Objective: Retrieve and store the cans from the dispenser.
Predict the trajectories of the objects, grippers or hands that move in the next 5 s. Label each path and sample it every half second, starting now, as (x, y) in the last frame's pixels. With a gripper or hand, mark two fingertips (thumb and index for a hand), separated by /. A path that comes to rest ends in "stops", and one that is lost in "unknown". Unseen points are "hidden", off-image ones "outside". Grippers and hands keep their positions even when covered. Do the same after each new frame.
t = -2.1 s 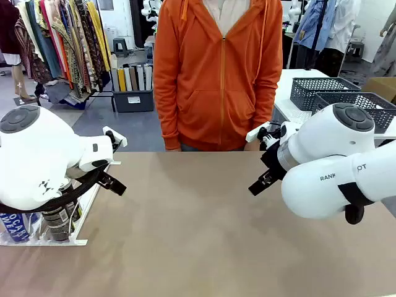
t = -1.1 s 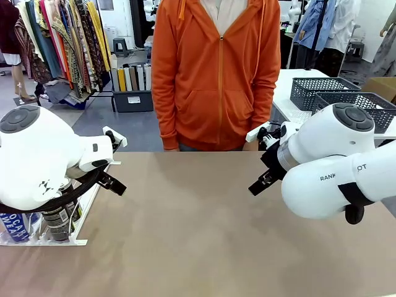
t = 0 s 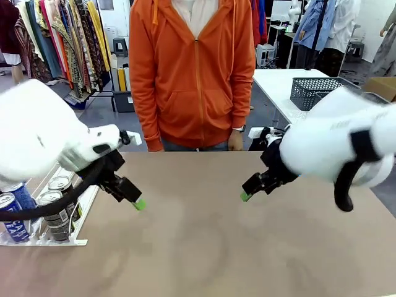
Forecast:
dark gray plastic basket: (354, 113) (354, 113) (354, 113) (359, 114) (347, 145) (332, 172) (323, 183) (317, 191) stops
hand on the left: (163, 160)/(159, 168) (224, 143)/(223, 152) (285, 127)/(287, 135) (327, 112)/(337, 121) (308, 118)/(314, 131) (259, 134)/(259, 148) (212, 147)/(209, 159) (173, 159)/(169, 168) (169, 159)/(164, 168) (164, 160)/(160, 169) (176, 160)/(171, 168)
hand on the right: (230, 148)/(233, 157) (265, 125)/(266, 133) (301, 101)/(299, 109) (319, 93)/(321, 97) (323, 113)/(330, 114) (303, 131)/(310, 134) (270, 141)/(275, 147) (243, 149)/(247, 158) (241, 151)/(244, 160) (238, 153)/(242, 161) (246, 153)/(250, 161)
robot's left gripper: (141, 207)/(123, 198) (55, 135)/(52, 154) outside outside outside outside outside (15, 192)/outside (24, 199)/outside (25, 207)/outside (25, 209)/outside
robot's right gripper: (268, 194)/(246, 199) (321, 155)/(319, 130) outside outside outside stops

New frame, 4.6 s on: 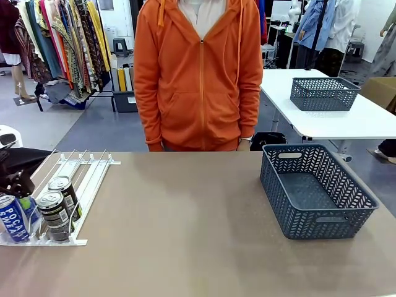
blue Pocari Sweat can: (12, 218) (12, 218) (12, 218) (11, 216) hidden hidden hidden hidden (149, 180) (201, 220) (200, 222)
blue Pocari Sweat can: (22, 202) (22, 202) (22, 202) (22, 202) (16, 211) (12, 217) stops
hand on the left: (163, 160)/(159, 169) (179, 160)/(174, 168) (194, 159)/(190, 168) (196, 157)/(191, 166) (192, 157)/(188, 166) (189, 158)/(185, 167) (188, 158)/(184, 167) (188, 159)/(184, 167) (188, 159)/(184, 168) outside outside
hand on the right: (238, 153)/(241, 161) (249, 153)/(252, 161) (260, 152)/(262, 160) (263, 153)/(266, 162) (259, 153)/(262, 162) (254, 152)/(258, 161) stops
robot's left gripper: (26, 207)/outside (24, 210)/outside (19, 212)/outside (19, 212)/outside outside outside outside (1, 138)/outside (165, 174)/(146, 167) (207, 227)/(191, 216) (208, 223)/(192, 213)

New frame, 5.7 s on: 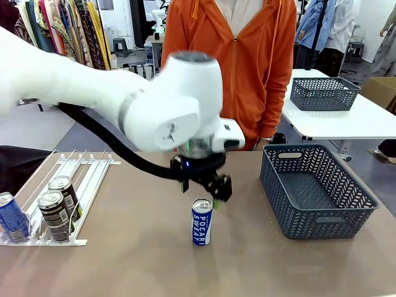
blue Pocari Sweat can: (202, 222) (202, 222) (202, 222) (259, 173) (288, 166) (303, 170) stops
hand on the left: outside (230, 134)/(232, 142) (217, 190)/(214, 201) (270, 146)/(261, 157) (299, 139)/(292, 149) (297, 147)/(292, 157) (209, 153)/(204, 162) (198, 157)/(193, 166) (197, 159)/(193, 167) (186, 161)/(182, 169) (174, 161)/(170, 170)
hand on the right: (253, 151)/(256, 160) (254, 151)/(257, 160) (254, 149)/(257, 157) outside outside outside (273, 152)/(276, 160) (277, 154)/(279, 163) (275, 154)/(278, 163) (265, 156)/(268, 165) (251, 157)/(254, 165)
robot's left gripper: (216, 206)/(188, 190) (127, 134)/(103, 140) outside outside outside outside outside outside outside (12, 196)/outside (24, 209)/outside

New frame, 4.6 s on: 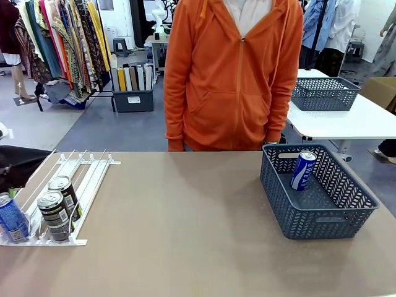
blue Pocari Sweat can: (12, 217) (12, 218) (12, 218) (12, 218) (12, 218) hidden hidden hidden hidden (145, 181) (182, 218)
hand on the left: (184, 161)/(179, 170) (173, 161)/(169, 170) (172, 161)/(168, 170) (174, 161)/(170, 170) (177, 161)/(173, 170) (178, 161)/(174, 170) (179, 161)/(174, 170) (179, 161)/(175, 170) (179, 161)/(175, 170) (179, 161)/(175, 170) outside
hand on the right: (263, 157)/(266, 165) (250, 156)/(254, 165) (248, 155)/(251, 164) (250, 155)/(253, 164) (251, 155)/(254, 163) stops
robot's left gripper: (16, 199)/outside (26, 209)/outside (29, 208)/outside (25, 211)/outside (21, 213)/outside (12, 201)/outside outside outside (18, 142)/outside (163, 182)/(145, 175) (191, 227)/(177, 216)

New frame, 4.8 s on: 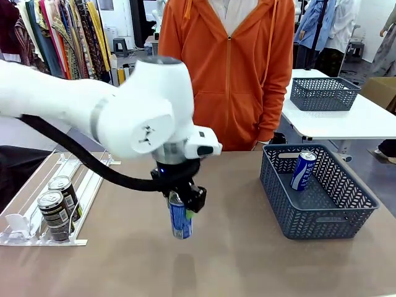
blue Pocari Sweat can: (180, 215) (184, 223) (183, 223) (183, 223) (183, 223) (189, 221) (211, 205) (285, 149) (281, 159) (278, 168) (278, 168)
hand on the left: outside outside outside outside (187, 142)/(184, 148) (195, 175)/(189, 184) (220, 186)/(213, 198) (288, 126)/(283, 137) (256, 126)/(253, 134) (228, 129)/(225, 136) (211, 145)/(207, 152)
hand on the right: (253, 155)/(256, 163) (253, 155)/(256, 163) (253, 155)/(256, 163) (252, 156)/(255, 165) (249, 158)/(252, 166) (250, 154)/(253, 162) (250, 150)/(253, 158) outside outside (274, 151)/(277, 160) (278, 150)/(281, 159)
robot's left gripper: (189, 216)/(173, 206) (193, 224)/(178, 213) (197, 223)/(176, 208) (198, 211)/(172, 196) (146, 157)/(118, 154) (38, 130)/(20, 149) outside outside outside (13, 145)/outside (62, 167)/(28, 167)

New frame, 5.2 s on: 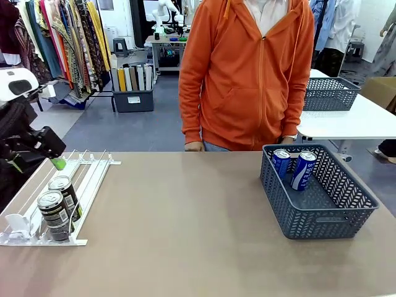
dark gray plastic basket: (317, 191) (317, 191) (317, 191) (344, 155) (358, 122) (353, 113) stops
blue Pocari Sweat can: (303, 170) (303, 170) (303, 170) (324, 143) (339, 120) (339, 114) stops
blue Pocari Sweat can: (278, 168) (278, 168) (278, 168) (311, 146) (335, 122) (336, 110) stops
black drink can: (56, 215) (56, 215) (56, 215) (56, 215) (56, 215) (55, 214) (54, 212) (24, 186) (7, 163) (39, 154) (82, 148)
black drink can: (65, 199) (65, 199) (65, 199) (65, 199) (65, 199) (65, 199) (65, 199) (59, 212) (56, 215) stops
hand on the left: (204, 151)/(199, 159) (247, 133)/(244, 138) (269, 148)/(267, 165) (307, 135)/(309, 145) (342, 116)/(344, 124) (318, 122)/(318, 129) (240, 151)/(238, 160) (191, 152)/(186, 160) (197, 157)/(193, 165) (234, 148)/(229, 156) (278, 135)/(272, 143)
hand on the right: (279, 150)/(283, 158) (309, 137)/(313, 142) (318, 150)/(329, 151) (320, 121)/(331, 122) (317, 101)/(326, 100) (301, 110)/(308, 112) (274, 145)/(279, 151) (265, 155)/(269, 163) (272, 155)/(275, 163) outside outside
robot's left gripper: (62, 168)/(28, 168) (56, 172)/(20, 173) (57, 197)/(22, 200) (70, 203)/(37, 206) (72, 204)/(39, 207) (67, 205)/(45, 207) (66, 204)/(44, 205) (40, 177)/(13, 179) outside outside (80, 135)/(56, 138)

